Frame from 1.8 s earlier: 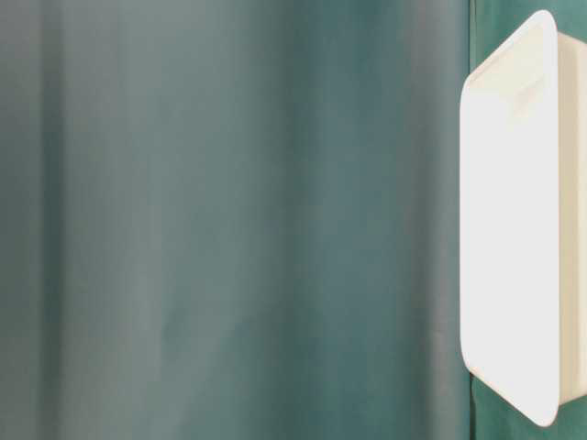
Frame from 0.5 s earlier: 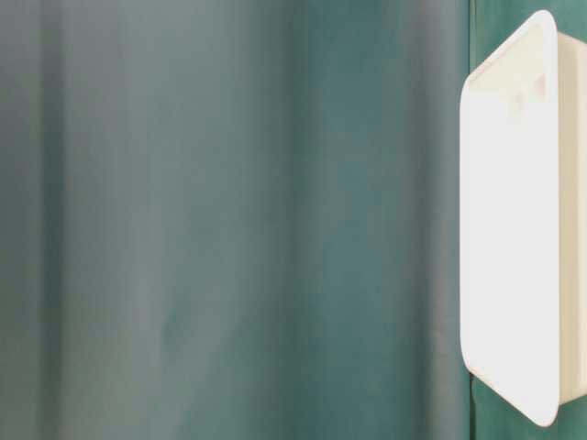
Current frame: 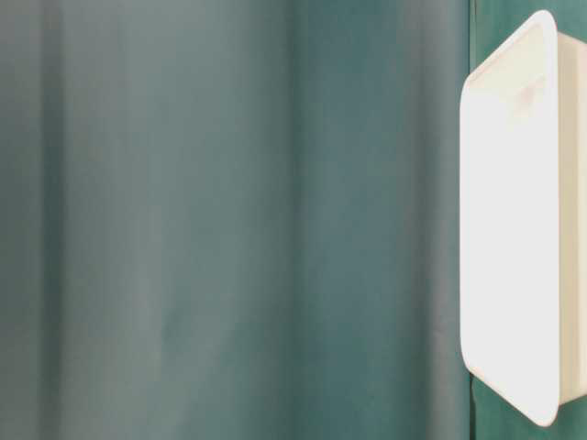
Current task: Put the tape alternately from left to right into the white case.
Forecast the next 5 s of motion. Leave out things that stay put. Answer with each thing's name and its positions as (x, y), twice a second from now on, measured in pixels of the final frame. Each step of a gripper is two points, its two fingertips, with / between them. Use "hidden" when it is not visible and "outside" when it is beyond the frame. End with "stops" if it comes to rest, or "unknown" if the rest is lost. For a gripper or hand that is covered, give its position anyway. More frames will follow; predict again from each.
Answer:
robot's left gripper: outside (395, 410)/outside (464, 380)/(495, 411) (491, 381)/(528, 411) (493, 383)/(530, 414) stops
robot's right gripper: outside outside/(344, 26) (446, 31)/(421, 65) (501, 52)/(466, 82) (532, 24)/(492, 58) outside/(491, 8) outside outside outside outside outside

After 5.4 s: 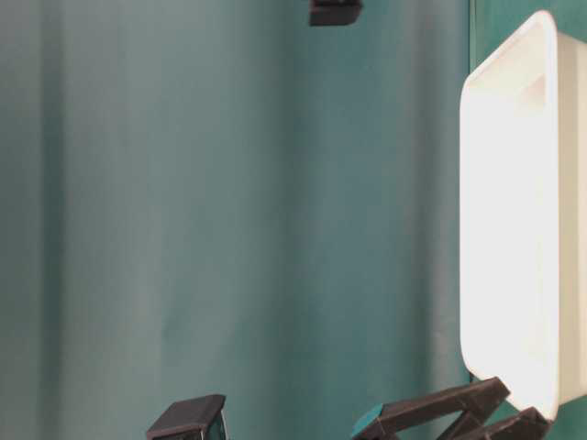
teal tape roll: hidden (537, 18) (491, 66) (505, 106) (520, 119) (521, 117) (536, 116) (546, 115) stops
robot's left gripper: (494, 383)/(531, 414) (495, 383)/(532, 414) (494, 383)/(532, 414) (506, 385)/(546, 416) stops
robot's right gripper: outside (507, 25)/(499, 27) (452, 76)/(447, 73) (484, 129)/(477, 122) (502, 127)/(494, 120) (501, 127)/(493, 120) (508, 132)/(488, 115) (507, 132)/(487, 115) (465, 134)/(447, 122) (486, 114)/(462, 116) (531, 79)/(498, 94)

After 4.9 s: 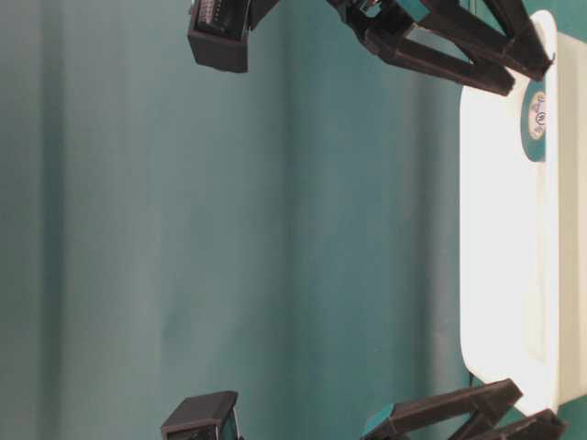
robot's left gripper: (507, 385)/(547, 416) (506, 369)/(543, 394) (549, 317)/outside outside outside outside outside outside (525, 197)/(530, 196) (450, 200)/(453, 199) (464, 209)/(468, 208)
robot's right gripper: (532, 78)/(499, 93) (532, 78)/(499, 93) (535, 78)/(502, 93) (551, 77)/(515, 92) (567, 62)/(529, 79) (570, 59)/(531, 78) (570, 59)/(532, 78) (570, 59)/(532, 78) (572, 56)/(533, 75) (578, 51)/(538, 71) (579, 49)/(539, 69)

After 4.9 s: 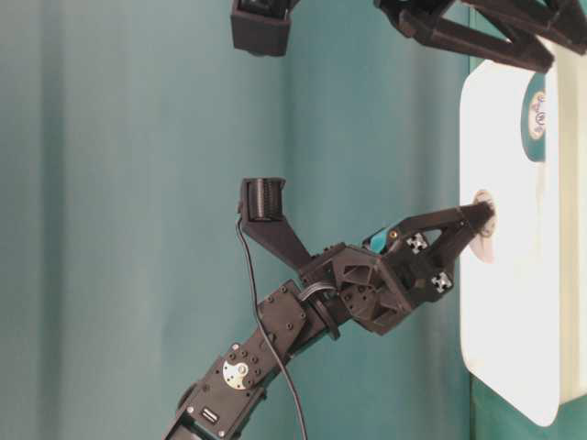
white tape roll: (493, 214) (493, 214) (538, 215) (540, 218) (540, 218) (540, 218) (540, 218) (540, 218) (540, 218) (540, 218) hidden
robot's left gripper: (466, 209)/(469, 208) (466, 210)/(470, 209) (456, 218)/(495, 206) (461, 216)/(502, 206) (495, 219)/(550, 224) (564, 248)/outside outside outside outside outside outside
robot's right gripper: (578, 51)/(538, 71) (577, 51)/(537, 71) (577, 52)/(537, 72) (577, 51)/(538, 71) (577, 52)/(537, 72) (575, 54)/(537, 73) (584, 50)/(545, 72) (584, 63)/(544, 92) outside outside outside

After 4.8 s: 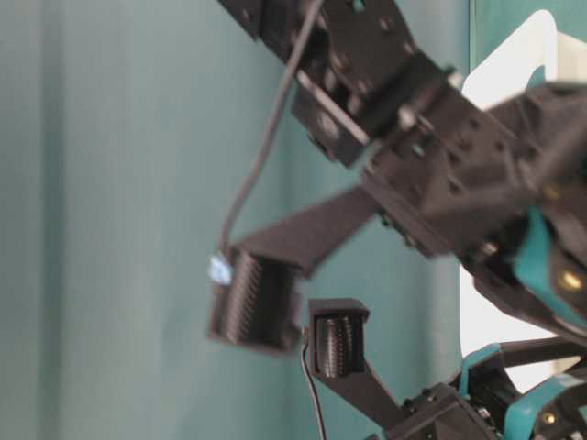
red tape roll: hidden hidden hidden hidden hidden hidden hidden hidden hidden (554, 199) (490, 202)
robot's right gripper: outside outside outside outside outside outside outside outside outside (528, 219)/(512, 214) (452, 217)/(444, 208)

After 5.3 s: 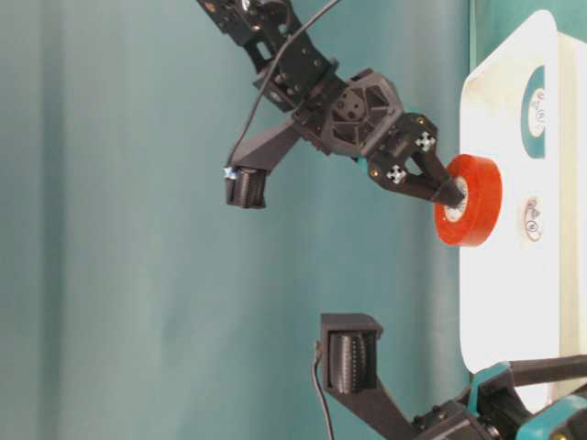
red tape roll: (469, 201) (470, 211) (479, 215) (507, 214) stops
robot's left gripper: outside outside outside outside outside outside outside outside outside (564, 287)/outside outside
robot's right gripper: (446, 209)/(439, 198) (448, 219)/(442, 207) (451, 222)/(445, 210) (456, 231)/(440, 201) (467, 216)/(450, 188) (462, 187)/(443, 166) (485, 157)/(461, 152) (537, 106)/(504, 116) (546, 99)/(511, 111) (553, 91)/(517, 105) (571, 72)/(532, 88)

